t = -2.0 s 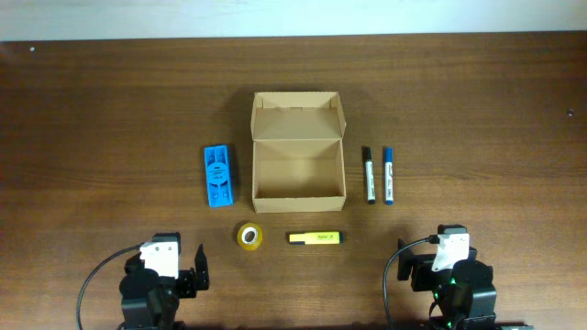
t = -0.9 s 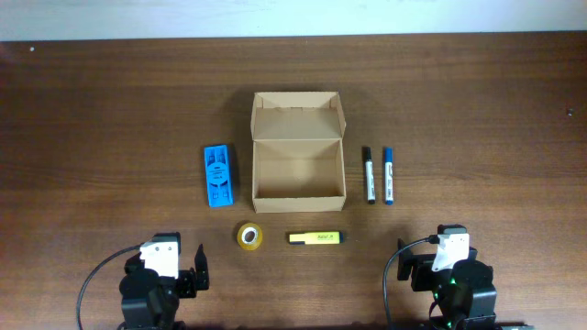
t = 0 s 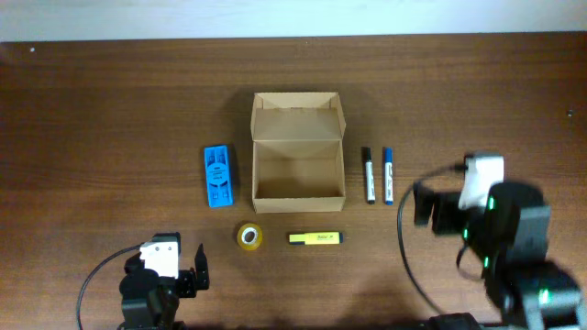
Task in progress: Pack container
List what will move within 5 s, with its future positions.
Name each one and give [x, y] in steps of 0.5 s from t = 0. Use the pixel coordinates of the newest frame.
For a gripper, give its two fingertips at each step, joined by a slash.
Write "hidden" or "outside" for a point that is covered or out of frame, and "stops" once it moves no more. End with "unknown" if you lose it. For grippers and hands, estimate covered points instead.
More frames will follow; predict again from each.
blue-capped marker: [388, 175] [388, 175] [388, 175] [388, 175] [390, 176] [395, 178] [384, 176] [320, 164] hidden [287, 182] [289, 179]
robot's right gripper: [416, 181]/[468, 179] [392, 139]/[438, 146] [379, 154]/[421, 159] [379, 169]/[413, 172] [381, 174]/[410, 176] [389, 181]/[402, 182] [398, 181]/[399, 181] [338, 157]/[338, 157] [294, 163]/[294, 163] [292, 180]/[297, 168] [293, 156]/[320, 126]

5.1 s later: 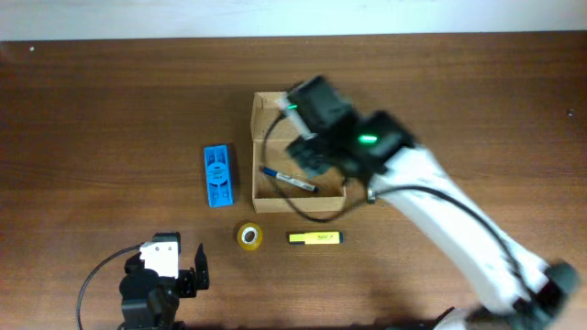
black-capped marker: [369, 175] [369, 175] [369, 175] [369, 175] [371, 175] [374, 174] hidden [309, 151] [302, 159] [297, 170] [298, 170]
robot's right gripper: [307, 148]/[343, 119] [372, 148]/[421, 150] [362, 173]/[403, 176] [366, 180]/[397, 184] [368, 188]/[385, 189] [378, 191]/[379, 191] [360, 147]/[360, 147] [319, 157]/[319, 157] [312, 169]/[312, 168] [304, 178]/[313, 165] [303, 178]/[324, 150]

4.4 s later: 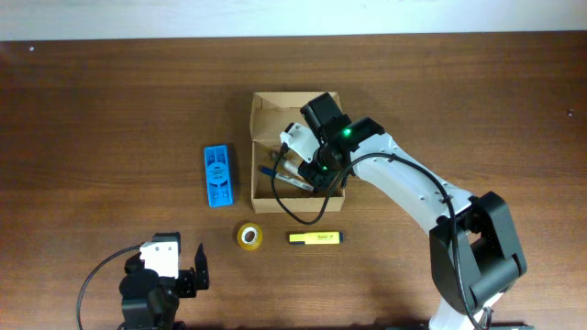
yellow highlighter: [316, 238] [316, 238] [316, 238] [316, 238] [316, 238] [316, 238] [316, 238] [316, 238] [315, 239] [313, 250] [294, 248]
robot's right gripper: [305, 177]/[312, 167] [302, 175]/[317, 154] [326, 202]/[346, 157] [340, 260]/[355, 214] [320, 272]/[329, 227] [309, 265]/[319, 222] [310, 262]/[319, 221] [315, 251]/[323, 221] [316, 258]/[323, 233] [320, 254]/[321, 249] [286, 265]/[288, 260]

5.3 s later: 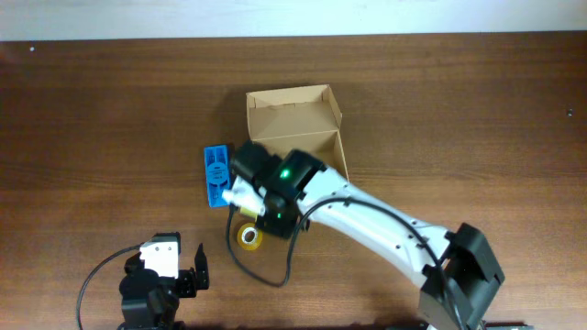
yellow highlighter: [271, 218] hidden [304, 160] [300, 171] stops
robot's left gripper: [154, 249]/[201, 248] [154, 249]/[201, 248] [154, 249]/[201, 248] [154, 249]/[201, 248] [154, 249]/[201, 248] [154, 249]/[201, 248] [154, 249]/[201, 248] [154, 249]/[201, 248] [154, 251]/[202, 250] [145, 189]/[199, 195] [166, 139]/[210, 133]
robot's right gripper: [274, 223]/[275, 218] [309, 156]/[311, 153] [307, 164]/[309, 160] [297, 181]/[313, 148] [292, 174]/[315, 135] [345, 172]/[388, 134] [392, 227]/[444, 203] [399, 233]/[451, 210] stops

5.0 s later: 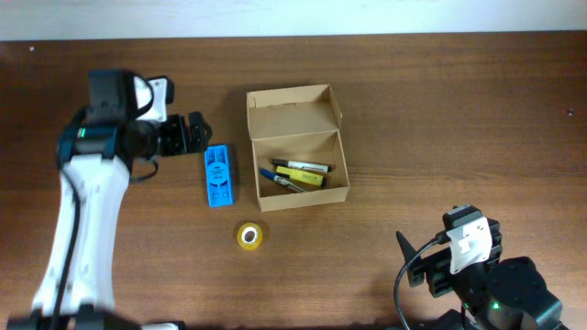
blue plastic eraser block: [218, 176] [218, 176] [218, 176] [217, 177] [215, 160] [223, 126] [289, 131] [311, 157] [307, 165] [302, 173] [301, 175]
robot's left gripper: [166, 139]/[210, 133] [195, 159]/[237, 148] [198, 177]/[238, 165] [205, 186]/[233, 178] [212, 172]/[226, 167] [203, 133]/[220, 126] [286, 138]/[302, 126] [307, 163]/[315, 146] [302, 174]/[308, 156] [299, 180]/[309, 150] [288, 172]/[308, 131]

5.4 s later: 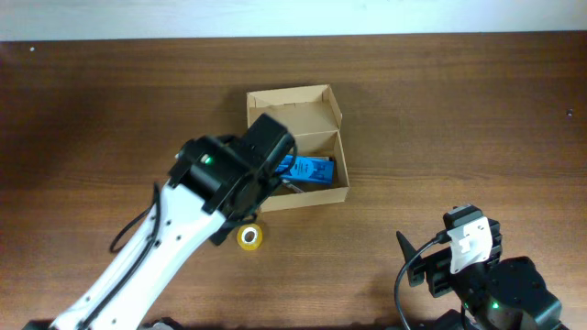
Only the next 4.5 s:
yellow tape roll: [249, 236] [249, 236] hidden hidden hidden hidden hidden hidden hidden [277, 187]
robot's left gripper: [216, 225]/[257, 187] [223, 268]/[248, 225] [240, 277]/[252, 233] [248, 270]/[256, 231] [245, 276]/[253, 238] [248, 267]/[253, 243] [242, 250]/[243, 245] [234, 183]/[236, 178] [270, 161]/[274, 158] [265, 181]/[288, 169]

